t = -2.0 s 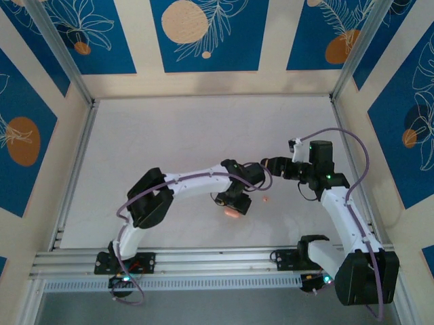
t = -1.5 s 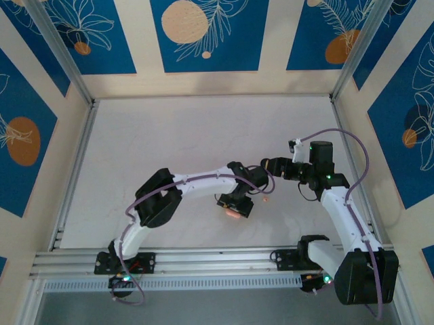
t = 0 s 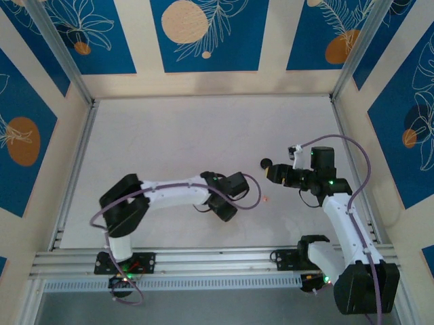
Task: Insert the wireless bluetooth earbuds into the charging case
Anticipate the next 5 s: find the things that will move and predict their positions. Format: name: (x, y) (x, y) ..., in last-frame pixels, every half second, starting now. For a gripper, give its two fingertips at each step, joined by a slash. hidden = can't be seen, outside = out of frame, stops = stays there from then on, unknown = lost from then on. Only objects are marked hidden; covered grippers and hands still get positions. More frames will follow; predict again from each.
pink charging case: hidden (222, 213) (226, 212) (227, 211) (227, 210) (226, 208) (224, 200) (222, 192) (220, 201) stops
robot's left gripper: (219, 205)/(228, 214) (216, 204)/(221, 216) (224, 199)/(228, 212) (225, 200)/(229, 213) (225, 199)/(229, 212) (224, 199)/(228, 212) (212, 183)/(220, 202) (209, 185)/(213, 200) (211, 195)/(210, 210) (213, 199)/(212, 209) (214, 202)/(213, 207)
robot's right gripper: (266, 172)/(274, 173) (253, 183)/(259, 185) (237, 202)/(243, 202) (231, 206)/(237, 207) (227, 208)/(232, 208) (226, 207)/(229, 208) (227, 200)/(229, 199) (227, 195)/(227, 192) (226, 205)/(225, 201) (222, 208)/(221, 204) (222, 207)/(221, 203)

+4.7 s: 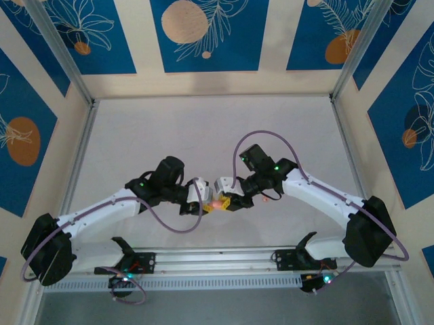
pink charging case: (217, 204) (220, 202) (224, 197) (226, 195) (225, 195) (223, 199) (223, 197) (223, 196) stops
robot's left gripper: (214, 200)/(213, 209) (215, 201)/(215, 206) (220, 196)/(220, 200) (222, 195)/(222, 199) (220, 193)/(220, 205) (219, 195)/(219, 205) (219, 197)/(219, 202) stops
robot's right gripper: (222, 208)/(220, 204) (227, 205)/(226, 194) (232, 206)/(232, 189) (230, 200)/(229, 194) (230, 196)/(229, 192) (228, 201)/(227, 197) (227, 202)/(225, 192) (226, 197)/(225, 186) (228, 190)/(228, 178) (226, 202)/(224, 187) (224, 198)/(223, 184)

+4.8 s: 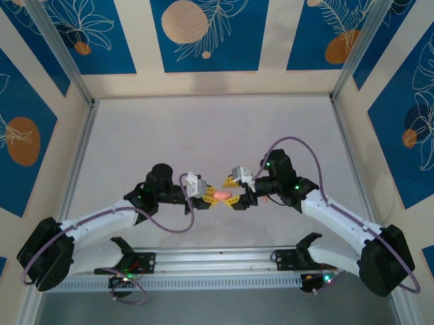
robot's right gripper: (224, 202)/(223, 187) (225, 194)/(225, 181) (227, 187)/(228, 174) (229, 185)/(231, 172) (254, 177)/(263, 178) (261, 183)/(270, 186) (258, 191)/(267, 193) (255, 191)/(262, 193) (255, 188)/(264, 190) (260, 191)/(268, 192) (254, 193)/(262, 195)

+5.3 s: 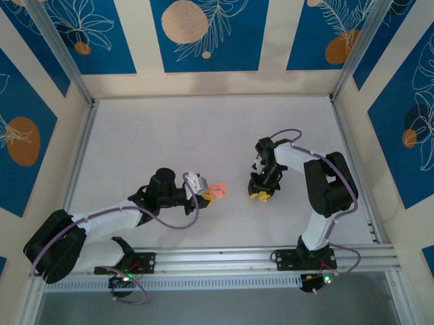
pink earbud: (265, 199) (265, 199) (265, 199) (262, 197) (258, 193) (262, 192) (262, 193) (262, 193) (260, 190) stops
robot's right gripper: (252, 197)/(259, 198) (251, 197)/(260, 198) (258, 203)/(269, 207) (255, 198)/(266, 202) (252, 187)/(262, 190) (246, 185)/(255, 187) (251, 182)/(261, 184) (259, 192)/(267, 195) (254, 186)/(262, 188) stops

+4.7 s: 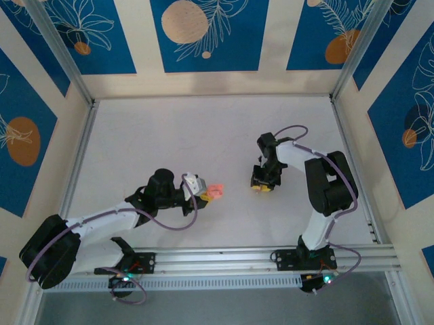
pink charging case: (215, 191) (214, 191) (216, 192) (220, 189) (223, 186) stops
pink earbud: (258, 190) (259, 190) (256, 186) (246, 183) (235, 179) (231, 179) (228, 179) stops
robot's left gripper: (210, 194)/(211, 197) (210, 194)/(211, 197) (212, 195)/(213, 198) (217, 192)/(218, 195) (220, 188)/(221, 191) stops
robot's right gripper: (255, 188)/(262, 189) (257, 188)/(262, 189) (255, 184)/(259, 184) (243, 177)/(248, 176) (235, 178)/(239, 176) (232, 181)/(236, 178) (229, 181)/(233, 178) (229, 181)/(233, 178) (228, 183)/(233, 179) (227, 185)/(233, 180) (225, 184)/(233, 175)

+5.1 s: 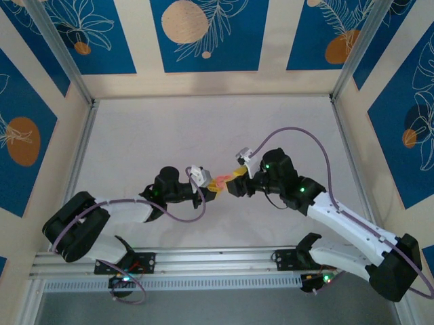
pink charging case: (223, 182) (223, 181) (224, 181) (224, 181) (223, 180) (223, 181) (223, 180) (223, 180) (222, 181) (216, 177) (185, 164)
pink earbud: (226, 181) (227, 181) (227, 181) (227, 181) (227, 180) (227, 181) (227, 180) (227, 180) (225, 181) (219, 177) (189, 164)
robot's left gripper: (220, 186)/(221, 188) (220, 185)/(221, 188) (220, 185)/(221, 188) (220, 184)/(221, 187) (220, 184)/(221, 187) (219, 184)/(220, 187) (219, 184)/(220, 187) (219, 184)/(220, 187) (219, 185)/(220, 188) (216, 183)/(217, 186) (185, 169)/(187, 170)
robot's right gripper: (225, 182)/(234, 173) (239, 174)/(243, 172) (235, 184)/(237, 184) (232, 185)/(233, 185) (230, 185)/(231, 184) (230, 184)/(233, 183) (232, 179)/(235, 179) (229, 179)/(232, 178) (228, 180)/(230, 180) (226, 180)/(229, 179) (218, 173)/(223, 172)

